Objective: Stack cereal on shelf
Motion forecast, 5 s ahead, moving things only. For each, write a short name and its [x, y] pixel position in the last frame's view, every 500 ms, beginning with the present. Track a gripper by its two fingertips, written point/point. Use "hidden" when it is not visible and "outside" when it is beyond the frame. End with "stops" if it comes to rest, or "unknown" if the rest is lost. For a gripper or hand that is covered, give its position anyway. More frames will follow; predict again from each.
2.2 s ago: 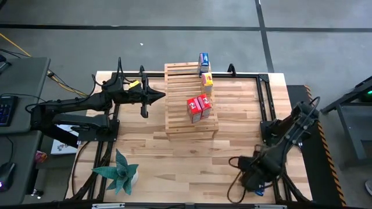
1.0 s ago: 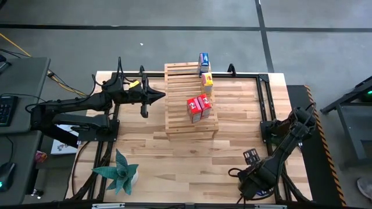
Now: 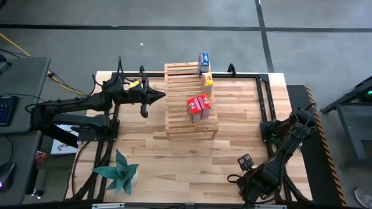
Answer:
yellow cereal box: [253, 171] [253, 171] [253, 171] hidden hidden hidden [230, 166] [207, 124] [193, 68] [187, 75] [187, 83]
robot's left gripper: [166, 94]/[166, 94] [166, 94]/[166, 94] [166, 94]/[166, 94] [166, 94]/[166, 94] [166, 94]/[166, 94] [166, 94]/[166, 95] [165, 93]/[165, 93] [161, 83]/[161, 83] [163, 87]/[163, 88] [163, 88]/[163, 89] [168, 87]/[168, 87]
robot's right gripper: [254, 183]/[246, 171] [253, 183]/[246, 171] [254, 183]/[247, 171] [255, 179]/[249, 167] [249, 174]/[243, 162] [240, 166]/[236, 158] [237, 167]/[234, 160] [217, 118]/[218, 108] [202, 66]/[206, 59] [195, 79]/[197, 72] [196, 81]/[198, 74]

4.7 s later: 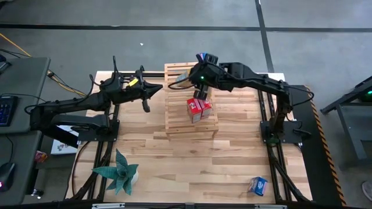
yellow cereal box: [187, 79] [187, 87] [188, 89] [193, 91] [194, 91] [194, 91] [194, 90] stops
robot's left gripper: [163, 86]/[163, 86] [173, 87]/[173, 87] [178, 89]/[178, 89] [179, 91]/[179, 91] [177, 89]/[177, 89] [178, 97]/[178, 97] [187, 100]/[187, 100] [188, 93]/[188, 93] [186, 88]/[186, 88] [184, 83]/[184, 83] [176, 84]/[176, 84]
robot's right gripper: [194, 79]/[197, 72] [195, 84]/[197, 77] [194, 86]/[196, 79] [191, 87]/[194, 78] [188, 80]/[190, 70] [212, 66]/[212, 65] [219, 61]/[219, 61] [218, 66]/[218, 66] [224, 80]/[224, 80] [221, 86]/[221, 86] [230, 76]/[230, 76]

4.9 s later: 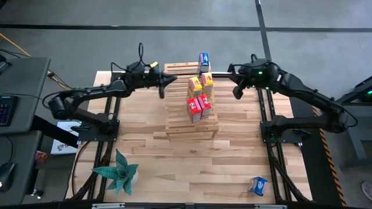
robot's left gripper: [177, 78]/[177, 78] [165, 98]/[165, 100] [164, 87]/[164, 88] [166, 94]/[166, 94] [167, 109]/[167, 109] [166, 114]/[166, 114] [166, 110]/[166, 110] stops
robot's right gripper: [229, 78]/[229, 78] [231, 76]/[231, 76] [230, 84]/[232, 81] [238, 120]/[245, 118] [242, 164]/[251, 164] [237, 202]/[246, 201] [228, 194]/[229, 194] outside [273, 199]/[273, 199] [265, 194]/[265, 194] [263, 193]/[263, 193]

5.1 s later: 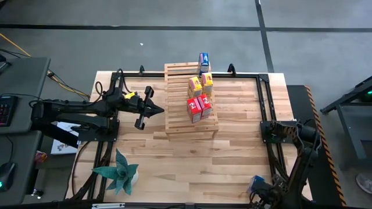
blue cereal box: [256, 185] [256, 184] [256, 186] [251, 183] [245, 180] [234, 174] stops
robot's right gripper: [263, 192]/[263, 192] [260, 192]/[260, 192] [262, 193]/[262, 193] [255, 191]/[255, 191] [246, 180]/[246, 180] [236, 173]/[236, 173] [255, 180]/[255, 180] [242, 182]/[248, 180] [225, 170]/[241, 167] [223, 167]/[239, 166] [223, 166]/[239, 166]

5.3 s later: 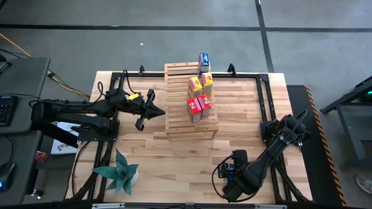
blue cereal box: [231, 172] [231, 172] hidden hidden hidden hidden hidden [188, 55] [190, 59] [191, 63] [191, 66]
robot's left gripper: [166, 113]/[166, 113] [165, 117]/[165, 117] [165, 118]/[165, 118] [165, 117]/[165, 117] [165, 117]/[165, 117] [161, 116]/[161, 116] [157, 113]/[157, 113] [160, 102]/[160, 103] stops
robot's right gripper: [227, 167]/[244, 167] [227, 167]/[243, 167] [224, 168]/[240, 168] [226, 171]/[241, 171] [229, 172]/[238, 172] [217, 175]/[221, 173] [186, 135]/[189, 130] [187, 57]/[192, 54] [188, 52]/[192, 50] [191, 60]/[195, 58] [189, 66]/[193, 63]

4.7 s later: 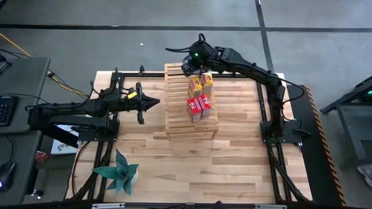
robot's left gripper: [160, 101]/[160, 101] [160, 101]/[160, 102] [160, 101]/[160, 102] [160, 101]/[160, 102] [160, 98]/[160, 98] [178, 76]/[178, 76] [181, 70]/[181, 70] [181, 71]/[181, 71] [184, 72]/[184, 72] [185, 73]/[185, 73] [185, 70]/[185, 70]
robot's right gripper: [190, 62]/[195, 60] [189, 67]/[193, 64] [187, 67]/[194, 64] [185, 64]/[192, 59] [186, 55]/[193, 49] [216, 58]/[217, 57] [223, 57]/[223, 57] [220, 67]/[220, 67] [216, 68]/[216, 68] [213, 71]/[213, 71] [211, 70]/[211, 70]

